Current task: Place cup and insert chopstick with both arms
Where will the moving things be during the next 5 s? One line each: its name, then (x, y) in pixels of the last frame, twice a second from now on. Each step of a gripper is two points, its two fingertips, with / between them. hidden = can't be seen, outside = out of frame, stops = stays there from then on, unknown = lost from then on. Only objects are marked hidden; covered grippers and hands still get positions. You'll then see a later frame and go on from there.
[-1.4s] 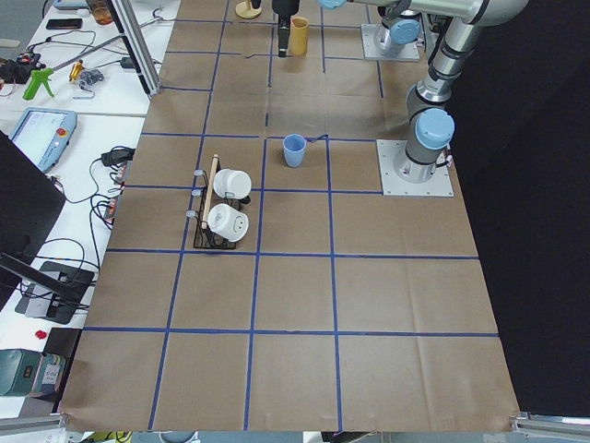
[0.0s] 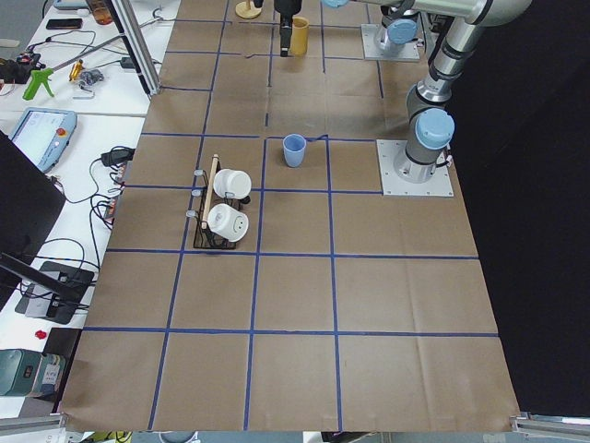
light blue cup: (294, 150) (294, 150) (294, 150) (293, 150) (290, 148) (288, 147) (281, 125) (274, 102) (268, 83) stops
right gripper: (284, 56)/(284, 52) (287, 85)/(287, 80) (290, 113)/(289, 108) (291, 126)/(290, 121) (290, 130)/(289, 125) (289, 134)/(288, 130) (281, 114)/(281, 109) (274, 90)/(273, 86) (267, 72)/(267, 68) (267, 70)/(267, 65) (269, 65)/(269, 61)

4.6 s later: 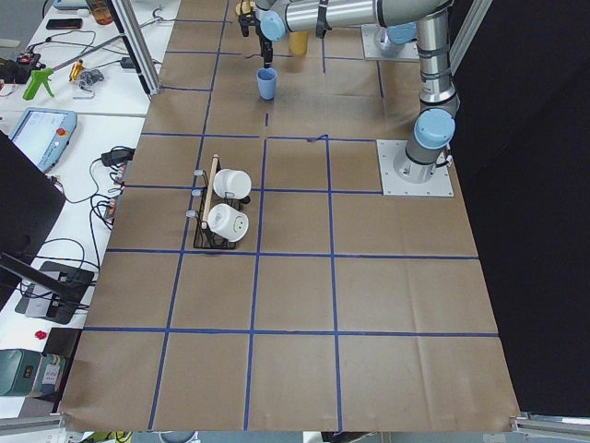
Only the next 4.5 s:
pink chopstick: hidden hidden hidden (259, 18) (258, 47) (261, 57) (262, 66) (261, 68) stops
left gripper: outside outside outside outside (241, 29)/(244, 26) (242, 37)/(246, 34) (243, 46)/(246, 43) (245, 34)/(248, 31) (247, 19)/(249, 16) (248, 7)/(251, 5)
right gripper: (266, 69)/(266, 65) (269, 65)/(269, 60) (272, 60)/(272, 56) stops

